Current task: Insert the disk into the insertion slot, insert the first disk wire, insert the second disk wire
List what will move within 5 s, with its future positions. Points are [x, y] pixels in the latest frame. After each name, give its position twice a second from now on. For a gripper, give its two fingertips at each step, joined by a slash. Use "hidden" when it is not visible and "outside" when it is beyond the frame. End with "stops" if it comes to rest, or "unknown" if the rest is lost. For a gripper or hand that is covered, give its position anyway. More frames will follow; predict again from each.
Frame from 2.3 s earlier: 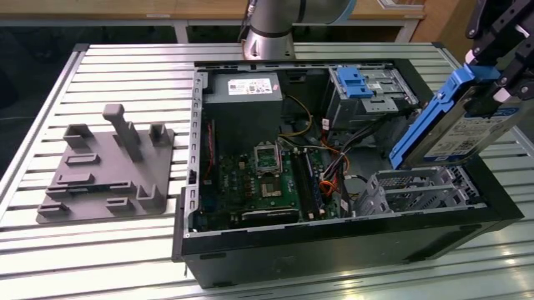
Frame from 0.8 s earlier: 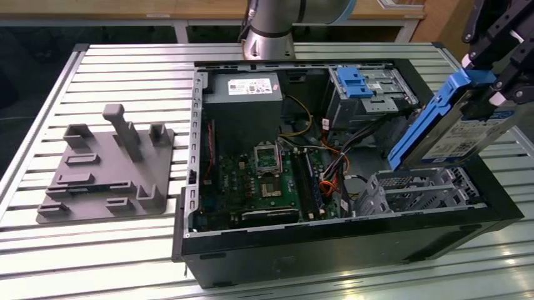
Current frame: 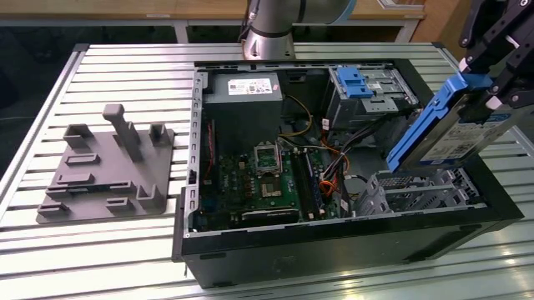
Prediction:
hard disk in blue caddy: [460, 122] [458, 123] [457, 125] [455, 127] [454, 129] [452, 131] [451, 132] [450, 133] [448, 135] stops
gripper: [454, 95]/[467, 114] [452, 98]/[465, 117] [450, 100]/[463, 119] [448, 103]/[461, 121] [446, 105]/[459, 124] [445, 107]/[458, 126] [444, 109]/[456, 127] [442, 110]/[455, 129] [441, 112]/[454, 130] stops

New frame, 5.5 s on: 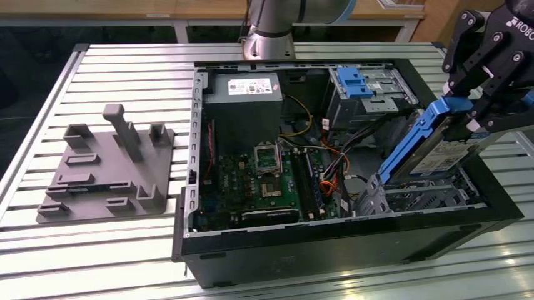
hard disk in blue caddy: [446, 138] [445, 139] [443, 140] [442, 142] [441, 143] [440, 143] [439, 143] [438, 146] [437, 149] [434, 156] [425, 170]
gripper: [439, 116]/[451, 134] [438, 117]/[450, 136] [437, 119]/[448, 138] [435, 121]/[447, 140] [433, 124]/[444, 142] [431, 123]/[442, 142] [426, 122]/[437, 140] [424, 125]/[435, 144] [426, 129]/[436, 148] [426, 133]/[437, 151] [424, 131]/[439, 157]

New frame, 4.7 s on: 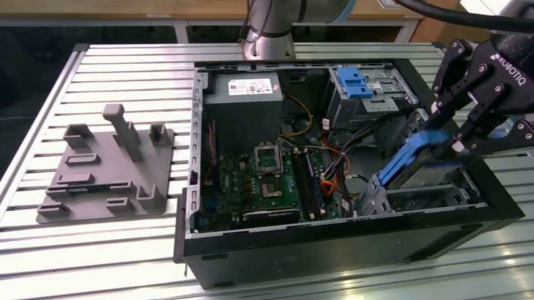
hard disk in blue caddy: [433, 159] [420, 178] [406, 196] stops
gripper: [426, 133]/[437, 153] [423, 129]/[440, 160] [423, 129]/[440, 160] [423, 129]/[440, 160] [423, 129]/[440, 160] [427, 130]/[444, 161] [435, 133]/[455, 163] [431, 128]/[450, 155] [423, 116]/[441, 142] [420, 111]/[437, 134] [432, 113]/[449, 137]

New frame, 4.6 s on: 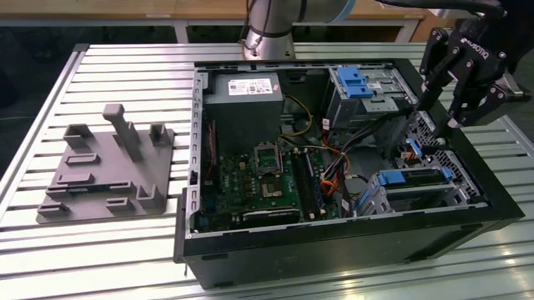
gripper: [422, 111]/[439, 135] [434, 114]/[452, 137] [441, 121]/[461, 143] [441, 124]/[459, 146] [439, 124]/[456, 145] [434, 121]/[451, 141] [436, 123]/[453, 142] [432, 126]/[449, 145] [429, 129]/[445, 148] [426, 133]/[441, 152] [424, 139]/[436, 154]

